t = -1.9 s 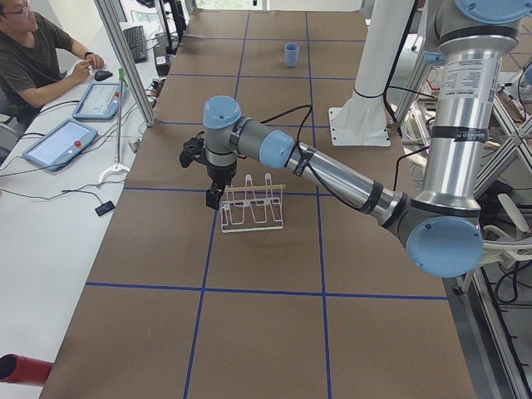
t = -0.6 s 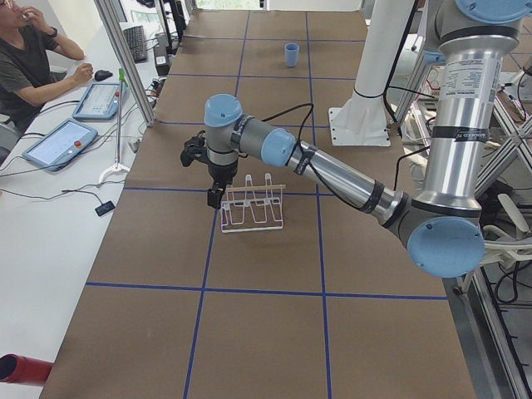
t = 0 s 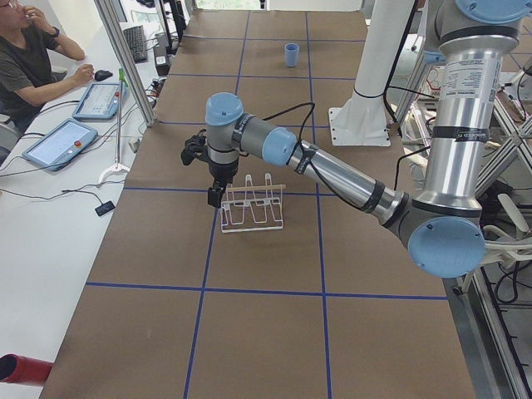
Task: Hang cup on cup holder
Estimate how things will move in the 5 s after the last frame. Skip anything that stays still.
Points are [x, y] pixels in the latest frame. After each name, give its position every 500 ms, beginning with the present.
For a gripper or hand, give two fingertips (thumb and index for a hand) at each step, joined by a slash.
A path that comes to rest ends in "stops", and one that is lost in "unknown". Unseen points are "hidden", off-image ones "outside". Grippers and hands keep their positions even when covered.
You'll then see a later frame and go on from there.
light blue cup: [292, 55] [292, 55] [292, 55] [292, 55] [292, 55] [292, 55] [292, 55] [292, 55] [292, 55] [287, 51] [279, 45]
hand on the left: [27, 18]/[22, 10] [27, 18]/[22, 10] [28, 18]/[23, 10] [28, 19]/[23, 11] [29, 19]/[24, 12] [29, 19]/[24, 11] [29, 18]/[24, 11] [31, 19]/[28, 11] [33, 20]/[33, 11] [32, 19]/[31, 11] [30, 19]/[26, 10]
hand on the right: [88, 66]/[93, 68] [88, 66]/[93, 68] [88, 66]/[93, 68] [89, 66]/[94, 69] [90, 66]/[95, 69] [90, 67]/[95, 69] [90, 67]/[95, 69] [93, 69]/[100, 71] [96, 72]/[104, 72] [98, 73]/[107, 73] [99, 73]/[108, 74]
robot's right gripper: [261, 9]/[260, 2] [262, 10]/[261, 4] [269, 24]/[269, 17] [284, 30]/[281, 23] [292, 35]/[287, 28] [292, 42]/[287, 36] [292, 45]/[287, 39] [291, 48]/[287, 42] [290, 50]/[288, 47] [289, 45]/[289, 44] [281, 37]/[281, 37]

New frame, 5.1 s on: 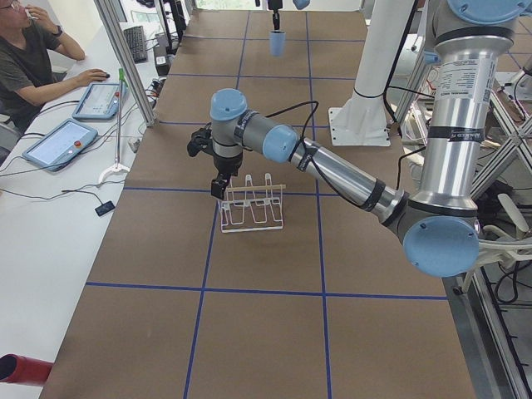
light blue cup: [277, 43] [258, 43] [246, 44] [244, 48] [246, 51] [252, 51] [259, 51] [265, 51] [269, 50] [268, 49] [266, 44]
robot's left gripper: [221, 197]/[234, 177] [217, 185]/[231, 165] [224, 160]/[230, 139] [237, 125]/[237, 104] [250, 107]/[247, 85] [252, 97]/[248, 74] [255, 89]/[248, 66] [255, 81]/[247, 58] [249, 83]/[240, 62] [250, 75]/[239, 56] [253, 66]/[243, 46]
robot's right gripper: [276, 38]/[276, 38] [255, 38]/[256, 38] [245, 39]/[246, 40] [245, 49]/[245, 49] [250, 51]/[250, 51] [254, 52]/[254, 52] [264, 51]/[264, 52] [270, 52]/[270, 53] [272, 52]/[273, 53] [272, 50]/[272, 50] [269, 47]/[270, 48]

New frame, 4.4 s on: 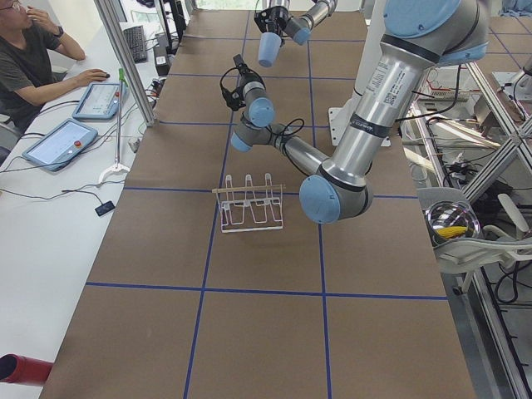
light blue cup: [269, 49] [266, 44] [264, 40] [264, 39] [266, 38] [267, 38] [268, 36] [262, 35] [255, 33] [235, 62] [215, 92]
robot's left gripper: [250, 77]/[239, 57] [253, 66]/[242, 47] [256, 65]/[245, 46] [258, 62]/[247, 43] [262, 59]/[251, 40] [266, 56]/[255, 38] [265, 53]/[257, 38] [266, 49]/[257, 36] [253, 50]/[245, 35] [231, 65]/[228, 47] [210, 97]/[211, 80]
robot's right gripper: [272, 50]/[272, 51] [269, 47]/[270, 48] [268, 43]/[269, 44] [269, 42]/[270, 43] [270, 43]/[271, 44] [271, 44]/[271, 45] [271, 43]/[272, 45] [266, 35]/[274, 49] [261, 27]/[269, 47] [258, 31]/[262, 48] [247, 41]/[245, 50]

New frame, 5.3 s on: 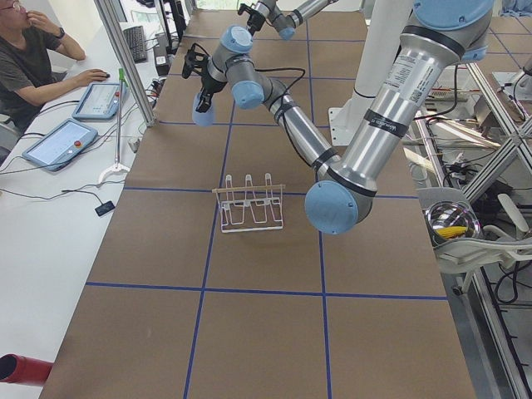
light blue cup: [204, 109] [210, 127] [217, 145] [223, 164] [224, 166] [224, 168] [224, 172] [226, 179] [228, 185] stops
robot's left gripper: [199, 111]/[202, 96] [201, 136]/[206, 124] [208, 155]/[212, 143] [215, 164]/[217, 151] [215, 167]/[217, 154] [216, 169]/[216, 155] [215, 175]/[216, 161] [216, 182]/[216, 167] [218, 178]/[218, 158] [223, 175]/[225, 155] [217, 204]/[226, 183]
robot's right gripper: [241, 46]/[239, 49] [232, 46]/[229, 40] [229, 37]/[226, 30] [230, 35]/[227, 29] [231, 35]/[228, 29] [231, 33]/[228, 28] [231, 33]/[228, 28] [232, 33]/[229, 27] [232, 33]/[229, 27] [230, 29]/[228, 23] [234, 18]/[234, 11]

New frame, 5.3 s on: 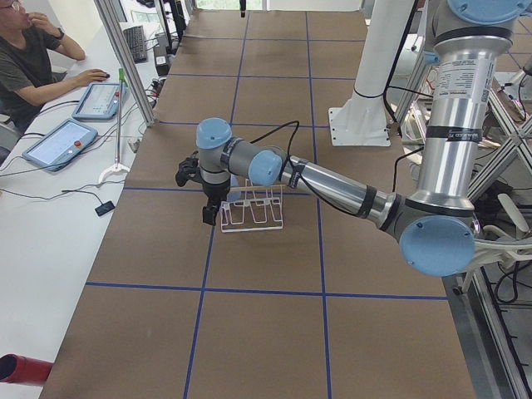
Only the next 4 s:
hand on the left: [28, 22]/[23, 17] [28, 23]/[23, 17] [29, 27]/[24, 23] [32, 37]/[28, 39] [34, 48]/[31, 55] outside outside outside outside
robot's left gripper: [213, 223]/[223, 201] [220, 245]/[228, 221] [215, 246]/[225, 222] [220, 242]/[229, 217] [219, 238]/[227, 213] [217, 235]/[226, 210] stops
robot's right gripper: [241, 17]/[240, 10] [247, 17]/[246, 11] [248, 18]/[247, 11] [249, 18]/[247, 11] [251, 17]/[249, 10] [251, 15]/[250, 8] [252, 14]/[251, 8] [256, 15]/[255, 9] [257, 15]/[256, 9]

